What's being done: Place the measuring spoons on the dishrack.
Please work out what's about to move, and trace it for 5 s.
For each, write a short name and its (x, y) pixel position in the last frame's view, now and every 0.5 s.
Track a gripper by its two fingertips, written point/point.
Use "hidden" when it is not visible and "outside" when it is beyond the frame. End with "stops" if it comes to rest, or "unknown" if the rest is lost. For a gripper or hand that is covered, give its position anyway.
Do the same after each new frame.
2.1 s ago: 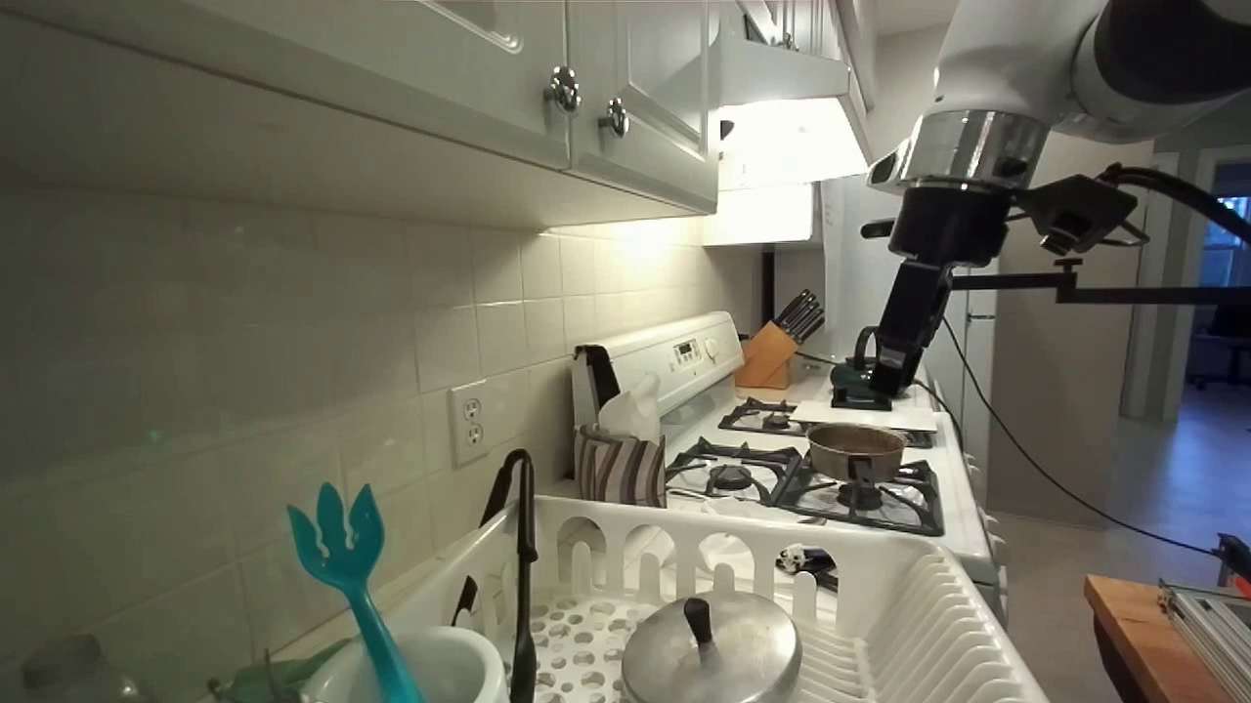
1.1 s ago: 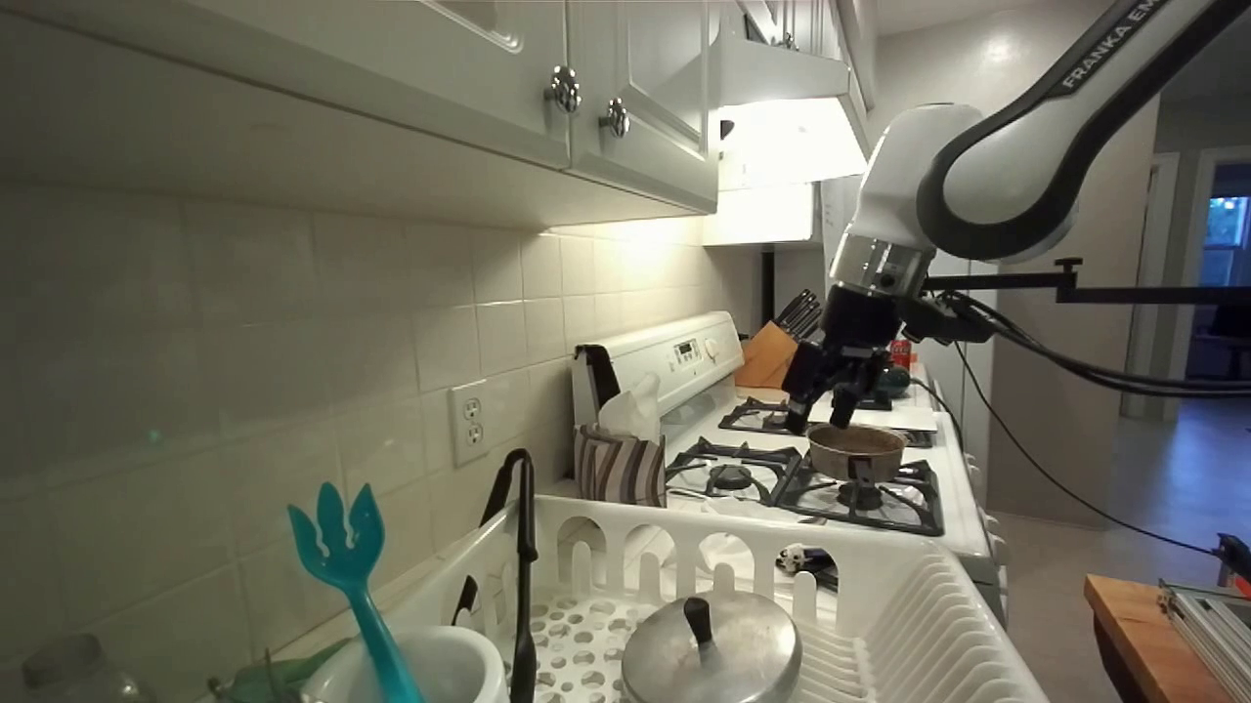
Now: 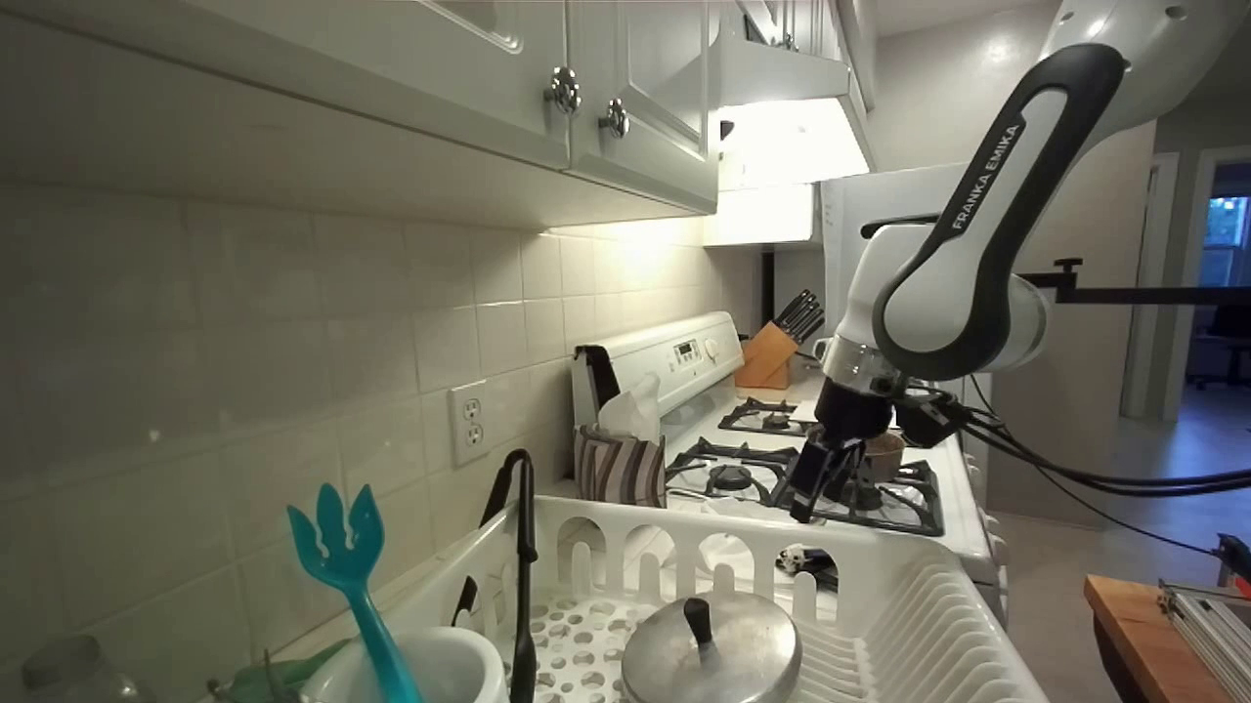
black measuring spoons: (807, 564) (807, 564) (807, 564) (808, 564) (807, 560) (793, 549) (763, 516) (722, 477) (697, 449) (697, 451) (715, 467)
gripper: (830, 499)/(800, 518) (820, 502)/(801, 529) (814, 520)/(800, 550) (824, 540)/(814, 562) (813, 541)/(810, 548) (780, 544)/(780, 544) (748, 503)/(748, 503) (706, 452)/(706, 452) (680, 426)/(680, 426) (670, 424)/(670, 424) (694, 445)/(694, 445)

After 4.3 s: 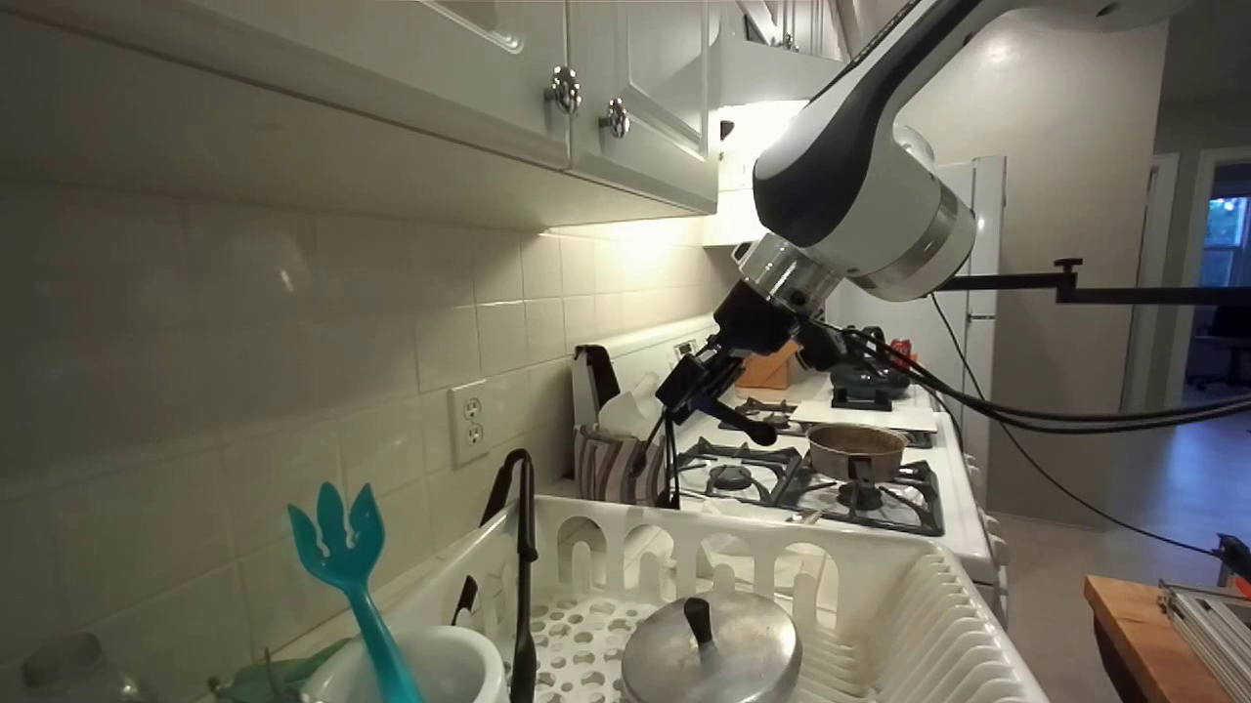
black measuring spoons: (692, 447) (707, 460) (733, 482) (746, 497) (751, 510) (740, 520) (719, 564) (691, 564) (673, 563) (663, 560) (663, 560)
gripper: (672, 424)/(672, 424) (683, 438)/(683, 438) (710, 450)/(710, 450) (723, 463)/(723, 463) (727, 478)/(727, 478) (721, 493)/(721, 493) (709, 537)/(709, 537) (671, 549)/(669, 551) (663, 536)/(641, 562) (665, 508)/(620, 548) (673, 469)/(624, 496)

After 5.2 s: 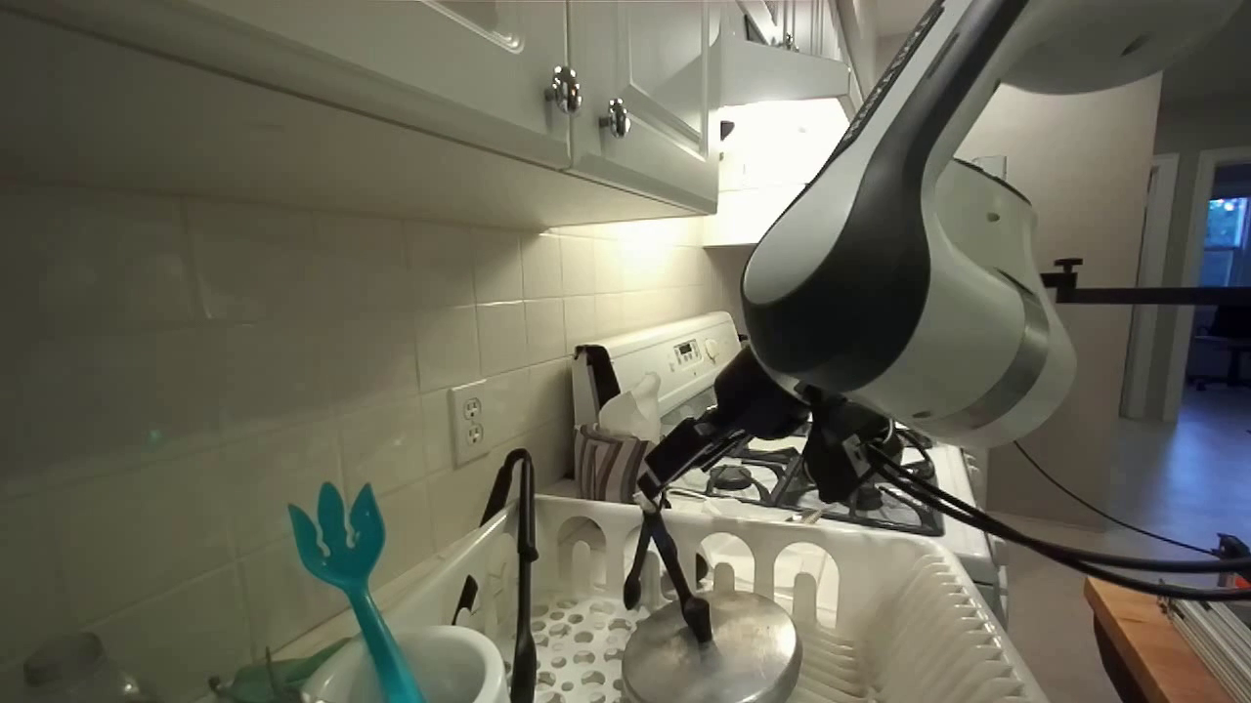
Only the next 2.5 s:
gripper: (697, 465)/(646, 490) (757, 462)/(714, 490) (770, 451)/(739, 481) (770, 450)/(743, 479) (752, 419)/(724, 445) (751, 412)/(721, 436)

